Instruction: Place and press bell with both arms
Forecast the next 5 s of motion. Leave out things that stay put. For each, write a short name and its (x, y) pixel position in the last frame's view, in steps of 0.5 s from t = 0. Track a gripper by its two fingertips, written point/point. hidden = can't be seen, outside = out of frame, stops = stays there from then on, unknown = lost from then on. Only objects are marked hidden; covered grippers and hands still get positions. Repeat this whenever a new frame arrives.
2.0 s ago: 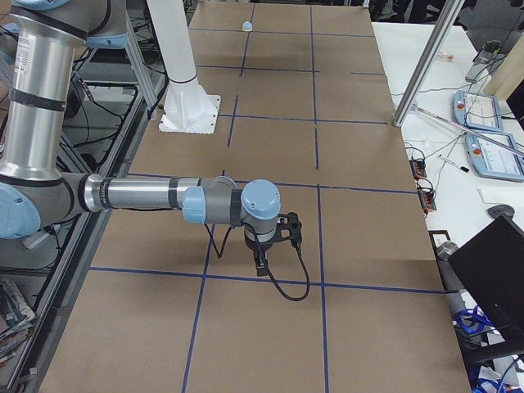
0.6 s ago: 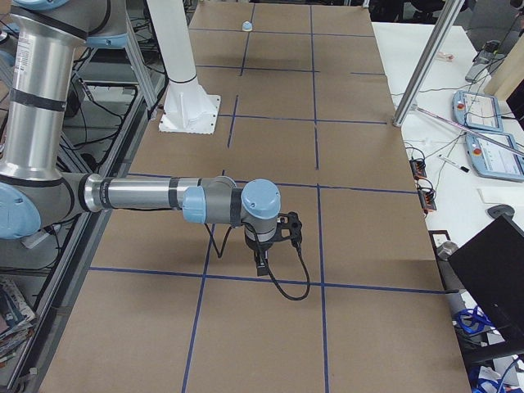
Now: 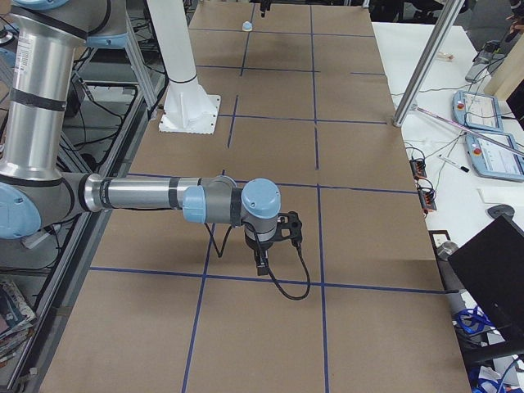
small blue and white bell: (247, 26) (247, 26) (247, 26) (247, 26) (253, 29) (263, 34) (273, 40) (282, 64) (293, 89) (305, 106) (309, 114)
robot's left gripper: (260, 19)/(255, 24) (248, 29)/(243, 34) (244, 30)/(239, 35) (242, 31)/(237, 37) (241, 32)/(237, 36) (251, 35)/(248, 39) (269, 51)/(269, 55) (276, 72)/(277, 77) (286, 99)/(290, 106) (297, 112)/(301, 120) (296, 117)/(300, 124)

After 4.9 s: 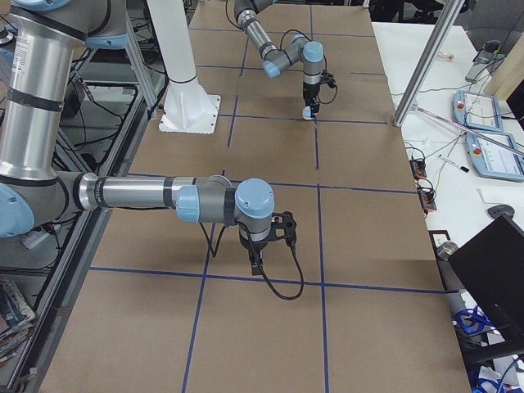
robot's left gripper: (296, 116)/(301, 124) (297, 115)/(303, 124) (301, 101)/(307, 111) (297, 72)/(299, 81) (288, 42)/(284, 50) (282, 11)/(278, 18) outside/(266, 4) outside/(263, 4) stops
robot's right gripper: (253, 240)/(256, 269) (253, 241)/(256, 269) (253, 240)/(256, 269) (253, 240)/(256, 269) (253, 240)/(256, 269) (253, 241)/(256, 269) (253, 241)/(256, 269) (255, 239)/(258, 267) (257, 236)/(262, 264) (262, 229)/(268, 257) (259, 230)/(265, 257)

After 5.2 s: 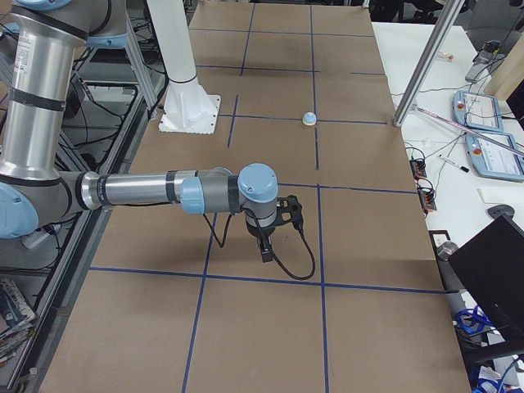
robot's right gripper: (258, 234)/(263, 261) (276, 212)/(284, 237) (298, 155)/(305, 173) (303, 120)/(303, 124) (310, 106)/(310, 106) (310, 110)/(310, 110) (311, 115)/(311, 115) (312, 112)/(312, 112) (320, 108)/(320, 110) (327, 131)/(330, 144) (306, 170)/(315, 190)

